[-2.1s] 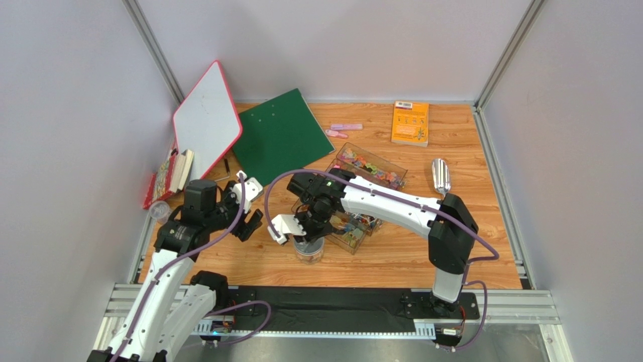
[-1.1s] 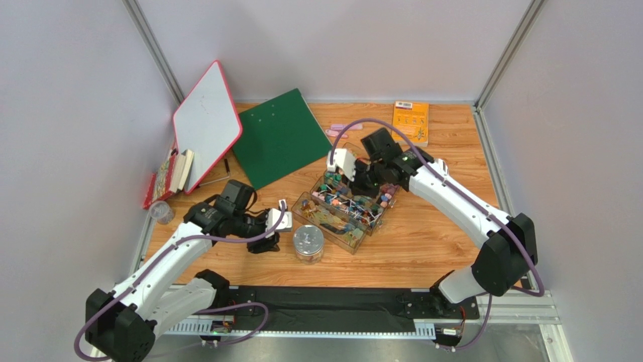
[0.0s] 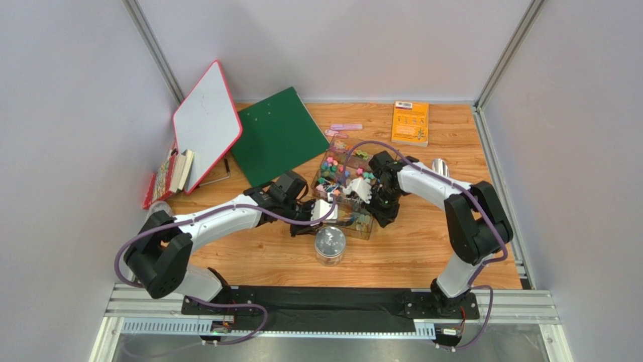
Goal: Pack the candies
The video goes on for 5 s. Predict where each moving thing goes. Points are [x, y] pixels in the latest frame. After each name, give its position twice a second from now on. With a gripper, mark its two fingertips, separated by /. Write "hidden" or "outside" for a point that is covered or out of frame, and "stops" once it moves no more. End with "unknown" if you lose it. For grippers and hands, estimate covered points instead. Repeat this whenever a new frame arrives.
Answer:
clear jar with silver lid: [330, 245] [330, 245] [331, 244] [337, 246] [349, 254] [356, 259] [367, 253] [378, 246] [384, 243] stops
clear compartment box of candies: [348, 187] [351, 173] stops
robot's left gripper: [318, 232]/[318, 234] [319, 207]/[322, 223] [310, 230]/[316, 253] [323, 240]/[327, 261] [335, 254]/[334, 281] [349, 252]/[348, 280] [359, 247]/[361, 274] [374, 241]/[378, 268] [380, 238]/[386, 264] stops
robot's right gripper: [383, 225]/[383, 225] [393, 205]/[393, 205] [389, 237]/[396, 212] [395, 246]/[400, 218] [395, 258]/[393, 230] [397, 265]/[391, 234] [399, 257]/[393, 225] [402, 261]/[394, 230] stops

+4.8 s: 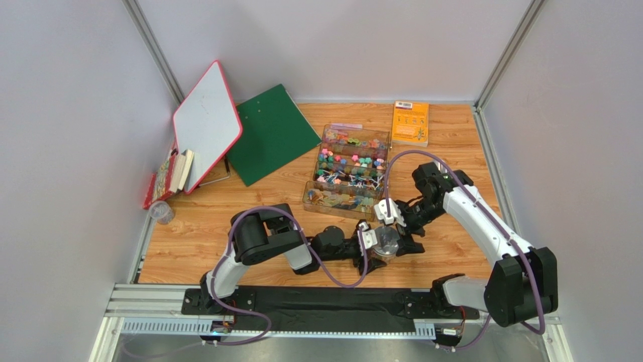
robot's right gripper: [397, 256]/[386, 227] [409, 266]/[399, 235] [408, 256]/[401, 228] [398, 239]/[393, 221] [384, 219]/[384, 219] [386, 225]/[386, 225] [405, 243]/[405, 243] [403, 228]/[401, 200] [392, 234]/[380, 208] [396, 245]/[383, 220] [402, 250]/[389, 223]

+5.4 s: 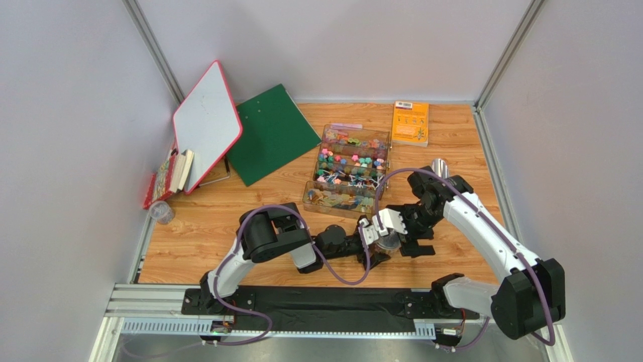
robot's right gripper: [413, 257]/[402, 228] [414, 236]/[408, 205] [400, 241]/[389, 213] [397, 245]/[385, 218] [403, 248]/[392, 220] [411, 255]/[402, 225] [408, 237]/[401, 208] [398, 236]/[388, 209] [398, 240]/[386, 214] [399, 242]/[388, 215] [403, 244]/[393, 215]

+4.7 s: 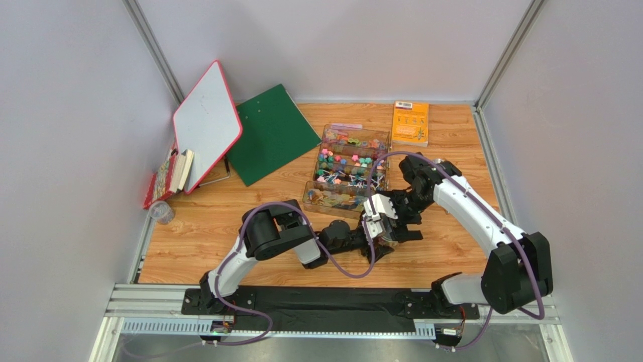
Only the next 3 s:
robot's left gripper: [383, 225]/[392, 248] [384, 226]/[393, 249] [384, 226]/[393, 249] [384, 226]/[393, 249] [389, 226]/[397, 251] [377, 232]/[382, 259] [361, 224]/[364, 252]
robot's right gripper: [400, 243]/[389, 215] [403, 245]/[394, 216] [406, 245]/[396, 216] [404, 246]/[397, 217] [408, 246]/[401, 218] [408, 250]/[402, 223] [412, 236]/[412, 208]

